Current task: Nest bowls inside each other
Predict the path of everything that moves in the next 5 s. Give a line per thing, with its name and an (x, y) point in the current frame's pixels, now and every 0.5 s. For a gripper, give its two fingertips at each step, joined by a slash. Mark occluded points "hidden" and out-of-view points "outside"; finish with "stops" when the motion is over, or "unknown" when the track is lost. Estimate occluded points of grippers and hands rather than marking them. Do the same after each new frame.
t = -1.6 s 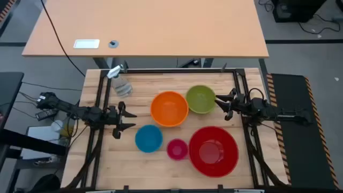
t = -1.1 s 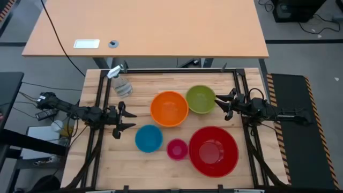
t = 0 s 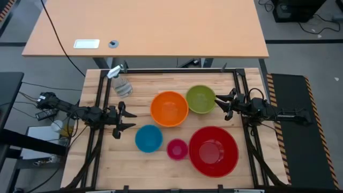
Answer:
robot's left gripper: (137, 117)/(136, 124) (137, 117)/(136, 124) (137, 117)/(136, 124) (137, 117)/(136, 124) (135, 115)/(134, 122) (134, 113)/(132, 120) (140, 111)/(140, 118) (145, 113)/(146, 120) (145, 113)/(146, 120) (144, 107)/(146, 114) (144, 103)/(146, 110)
robot's right gripper: (215, 100)/(216, 95) (215, 100)/(216, 95) (215, 100)/(216, 95) (215, 100)/(216, 95) (216, 98)/(217, 94) (219, 95)/(219, 91) (198, 98)/(198, 94) (181, 112)/(181, 108) (180, 119)/(178, 110) (182, 126)/(178, 117) (179, 122)/(177, 118)

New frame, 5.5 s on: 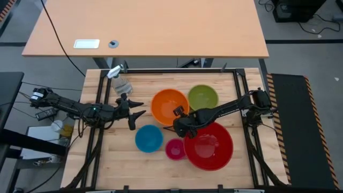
orange bowl: (170, 107) (171, 104) (185, 112) (206, 131) (208, 139) stops
green bowl: (203, 99) (203, 99) (203, 99) (203, 99) (203, 99) (203, 99) (203, 99) (203, 99) (203, 99) (202, 95) (200, 90)
robot's right gripper: (179, 123)/(179, 122) (176, 120)/(175, 119) (192, 129)/(192, 128) (215, 156)/(214, 155) (211, 160)/(210, 157) (214, 159)/(214, 153) (211, 123)/(212, 116) (220, 104)/(222, 99) (212, 91)/(216, 87) (211, 95)/(215, 91) (210, 93)/(211, 92)

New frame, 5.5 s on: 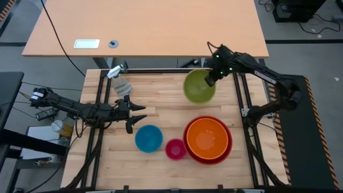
green bowl: (199, 86) (204, 124) (206, 140) stops
blue bowl: (148, 138) (148, 138) (148, 138) (148, 138) (148, 138) (148, 138) (148, 138) (148, 138) (148, 139) (151, 138) (168, 129)
robot's left gripper: (146, 108)/(147, 115) (146, 108)/(147, 115) (146, 108)/(147, 115) (146, 108)/(147, 115) (146, 111)/(147, 118) (149, 118)/(150, 126) (146, 129)/(147, 137) (140, 125)/(143, 131) (140, 125)/(143, 131) (148, 130)/(148, 130) (167, 111)/(167, 111)
robot's right gripper: (206, 80)/(206, 80) (207, 115)/(207, 114) (208, 127)/(209, 126) (209, 127)/(210, 123) (213, 126)/(216, 120) (177, 138)/(177, 131) (163, 146)/(161, 139) (170, 139)/(169, 132) (183, 135)/(183, 128) (196, 128)/(196, 122) (209, 115)/(211, 110)

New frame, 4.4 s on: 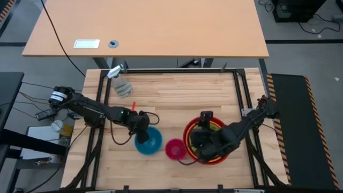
blue bowl: (148, 140) (164, 130) (185, 128) (203, 138) (204, 141) stops
robot's left gripper: (145, 130)/(145, 130) (163, 115)/(163, 115) (186, 114)/(186, 114) (207, 124)/(207, 124) (207, 128)/(207, 128) (207, 128)/(207, 132) (207, 123)/(207, 128) (200, 126)/(199, 131) (187, 128)/(186, 134) (172, 136)/(172, 142) (170, 136)/(171, 141)
robot's right gripper: (194, 129)/(195, 122) (207, 117)/(209, 112) (217, 110)/(219, 105) (222, 103)/(224, 98) stops

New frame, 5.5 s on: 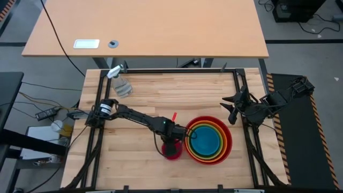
small pink bowl: (172, 149) (178, 148) (202, 141) (203, 142) (205, 141) stops
robot's left gripper: (171, 140)/(171, 141) (178, 138)/(178, 138) (207, 130)/(207, 130) (205, 131)/(205, 132) (205, 131)/(204, 135) (202, 126)/(202, 131) (197, 128)/(196, 131) (163, 120)/(163, 121) (142, 115)/(142, 115) (137, 114)/(137, 115) (136, 124)/(136, 124)
robot's right gripper: (220, 104)/(222, 99) (220, 104)/(222, 100) (219, 102)/(221, 97) (218, 102)/(220, 97) (218, 103)/(220, 98) (218, 102)/(220, 98) (218, 103)/(220, 98) (219, 105)/(221, 100) (225, 102)/(227, 98) (223, 111)/(223, 106) (224, 122)/(222, 117)

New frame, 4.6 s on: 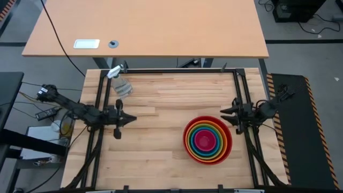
robot's right gripper: (221, 115)/(221, 110) (226, 120)/(224, 114) (223, 113)/(223, 109) (223, 101)/(223, 99) stops

